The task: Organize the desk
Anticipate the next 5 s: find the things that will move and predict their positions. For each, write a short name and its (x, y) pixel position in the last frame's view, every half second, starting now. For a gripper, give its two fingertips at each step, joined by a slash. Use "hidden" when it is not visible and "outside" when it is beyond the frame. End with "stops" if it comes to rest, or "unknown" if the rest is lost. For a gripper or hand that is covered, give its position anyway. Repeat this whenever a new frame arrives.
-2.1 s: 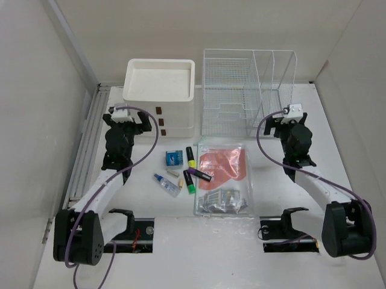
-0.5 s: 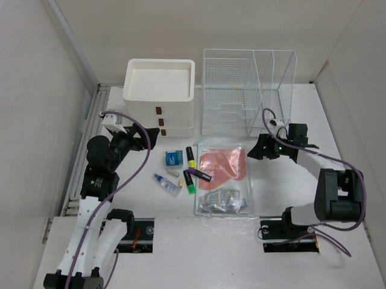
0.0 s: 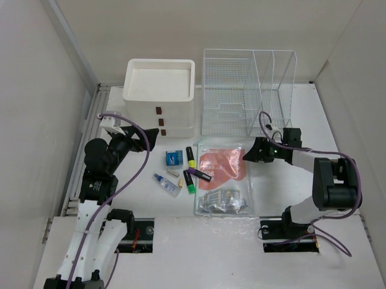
clear document pouch with red booklet: (223, 178) (223, 178) (226, 177) (239, 161) (255, 139) (271, 113) (288, 88) (299, 70) (293, 65) (275, 71) (269, 71)
purple highlighter: (200, 175) (199, 175) (202, 175) (204, 164) stops
robot's right gripper: (243, 158)/(252, 158) (237, 158)/(243, 158) (242, 160)/(242, 160) (262, 139)/(262, 139) (273, 127)/(273, 127) (294, 100)/(294, 100) (317, 76)/(317, 76) (335, 56)/(335, 56) (319, 60)/(319, 60) (286, 64)/(286, 64) (279, 69)/(279, 69)

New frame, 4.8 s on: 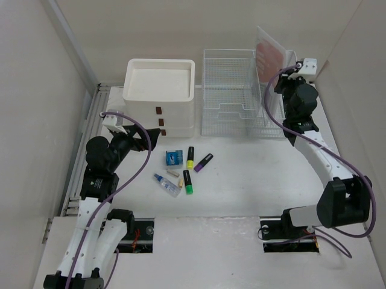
robot's left gripper: (139, 125)/(159, 129) (139, 125)/(159, 128) (138, 125)/(159, 127) (138, 125)/(159, 127) (138, 125)/(158, 127) (133, 125)/(154, 125) (145, 124)/(156, 123) (152, 123)/(163, 120) (152, 123)/(162, 120) (151, 116)/(161, 115) (151, 113)/(160, 112)
robot's right gripper: (281, 69)/(281, 69) (274, 69)/(274, 69) (270, 72)/(270, 72) (269, 77)/(272, 77) (270, 78)/(289, 77) (253, 93)/(273, 80) (238, 125)/(239, 123) (236, 131)/(237, 129) stops

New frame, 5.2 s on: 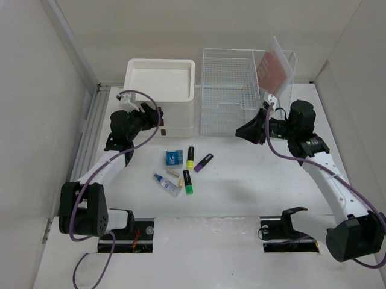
white drawer with brown handle: (159, 101) (159, 100) (159, 99) (159, 99) (159, 99) (159, 100) (158, 103) (157, 109) (157, 113) (157, 115) (156, 117)
robot's left gripper: (152, 113)/(162, 112) (155, 113)/(163, 112) (154, 111)/(161, 110) (156, 109)/(160, 108) (157, 109)/(158, 109) (157, 110)/(157, 110) (155, 113)/(156, 113) (153, 121)/(153, 120) (153, 126)/(153, 126) (153, 130)/(154, 130) (152, 133)/(153, 133)

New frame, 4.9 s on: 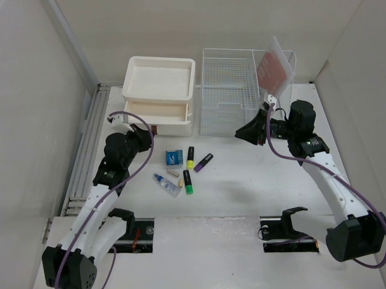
robot's left gripper: (153, 132)/(153, 132) (145, 138)/(158, 133) (134, 137)/(154, 134) (111, 138)/(135, 134) (108, 142)/(131, 138) (107, 142)/(131, 138) (105, 143)/(128, 138) stops
robot's right gripper: (234, 135)/(235, 132) (234, 135)/(235, 132) (232, 142)/(237, 125) (206, 159)/(215, 141) (187, 154)/(203, 140) (174, 157)/(192, 147) (170, 162)/(189, 154) (167, 163)/(186, 156) (161, 163)/(181, 158) (161, 168)/(180, 162) (162, 167)/(181, 161)

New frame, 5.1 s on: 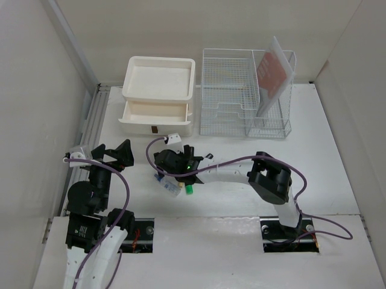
small blue box: hidden hidden hidden hidden hidden hidden hidden (162, 162) (147, 143) (148, 117) hidden
robot's right gripper: (162, 166)/(182, 161) (165, 166)/(184, 160) (166, 164)/(185, 158) (166, 163)/(185, 158) (168, 158)/(183, 154) (168, 158)/(183, 154) (166, 157)/(182, 150) (158, 172)/(170, 159) (143, 143)/(157, 128) (142, 120)/(160, 110) (145, 107)/(164, 101)

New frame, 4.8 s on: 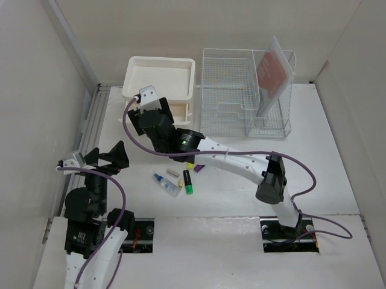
robot's right gripper: (141, 114)/(160, 107) (146, 101)/(165, 98) (148, 110)/(166, 108) (149, 111)/(168, 110) (149, 111)/(168, 110) (147, 112)/(168, 110) (147, 112)/(167, 110) (151, 108)/(151, 108) (153, 143)/(153, 143) (159, 134)/(159, 134) (161, 131)/(161, 131)

